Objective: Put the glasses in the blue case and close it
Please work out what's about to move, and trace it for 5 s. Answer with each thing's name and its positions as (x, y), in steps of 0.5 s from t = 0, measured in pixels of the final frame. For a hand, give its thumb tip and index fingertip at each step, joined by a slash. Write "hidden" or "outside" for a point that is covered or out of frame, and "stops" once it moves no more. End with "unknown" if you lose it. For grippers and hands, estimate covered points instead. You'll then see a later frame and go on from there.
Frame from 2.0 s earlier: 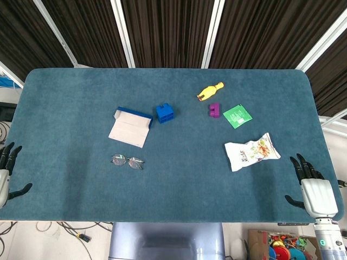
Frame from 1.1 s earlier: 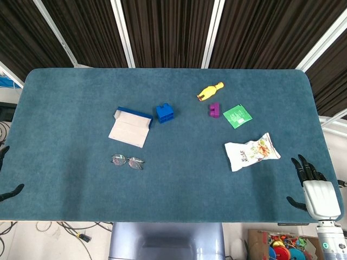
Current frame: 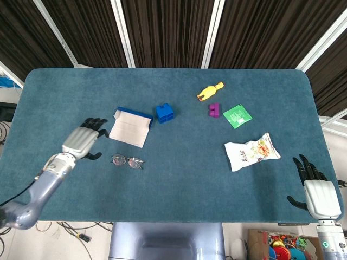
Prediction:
wire-frame glasses: (127, 161) (127, 161) (127, 161) (128, 162) (128, 162) (127, 161) (127, 158) (125, 145) (125, 130) (126, 126) (127, 125)
left robot hand: (101, 154)/(108, 136) (119, 160)/(125, 148) (123, 161)/(128, 153) (127, 162)/(130, 157) (127, 162)/(129, 158) (126, 161)/(128, 157) (125, 159)/(128, 155) (123, 146)/(127, 142) (123, 131)/(126, 127) (124, 128)/(126, 124) (125, 126)/(128, 123)

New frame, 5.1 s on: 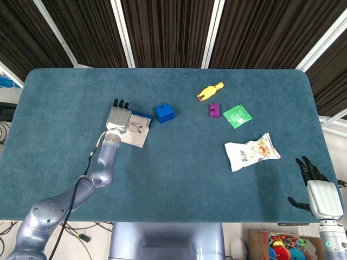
wire-frame glasses: (127, 125) (131, 125) (132, 123) (132, 125) (132, 125) (132, 125) (132, 125) (132, 125) (132, 125) (132, 124) (134, 121)
left robot hand: (125, 126)/(128, 122) (129, 126)/(132, 121) (129, 124)/(132, 120) (129, 127)/(134, 117) (127, 135)/(136, 107) (114, 144)/(121, 119) (118, 147)/(125, 124) (124, 145)/(131, 123) (125, 143)/(132, 122) (127, 144)/(133, 122) (129, 141)/(135, 119)

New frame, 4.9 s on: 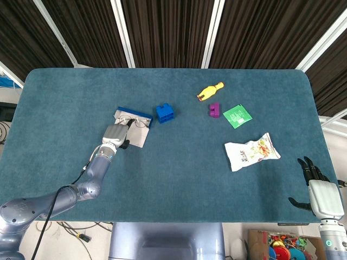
wire-frame glasses: (133, 121) (134, 120) (135, 119) (135, 119) (135, 119) (135, 119) (135, 119) (135, 118) (136, 116) (138, 113) (138, 112)
blue glasses case: (131, 127) (131, 127) (131, 127) (131, 127) (131, 127) (131, 127) (131, 127) (131, 127) (132, 124) (135, 119) (136, 115)
left robot hand: (128, 141)/(134, 120) (131, 139)/(136, 118) (130, 137)/(134, 116) (132, 139)/(137, 118) (119, 149)/(125, 122) (118, 144)/(127, 117) (120, 145)/(130, 121) (123, 143)/(133, 123) (125, 139)/(135, 121) (128, 132)/(136, 115) (130, 125)/(137, 111)

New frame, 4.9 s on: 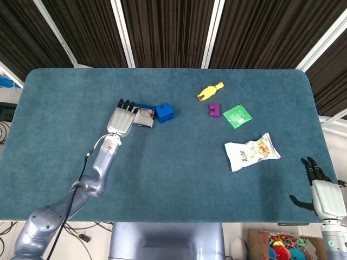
wire-frame glasses: (138, 112) (138, 112) (138, 112) (138, 112) (138, 117) (134, 128) (134, 127) hidden hidden hidden hidden
blue glasses case: (136, 115) (136, 116) (136, 116) (136, 116) (135, 121) (133, 129) (133, 128) stops
left robot hand: (130, 124)/(137, 109) (130, 128)/(136, 117) (128, 128)/(134, 119) (127, 127)/(132, 118) (124, 131)/(129, 121) (120, 138)/(124, 128) (123, 133)/(128, 120) (126, 129)/(131, 115) (128, 125)/(133, 112) (131, 125)/(137, 110) (134, 124)/(141, 104)

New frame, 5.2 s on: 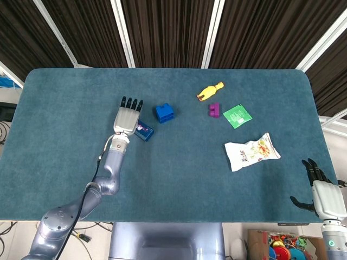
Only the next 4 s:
left robot hand: (135, 123)/(142, 100) (135, 122)/(146, 101) (135, 128)/(144, 110) (136, 129)/(146, 112) (136, 130)/(145, 114) (135, 130)/(145, 113) (118, 138)/(128, 113) (79, 159)/(85, 127) (56, 172)/(59, 138)

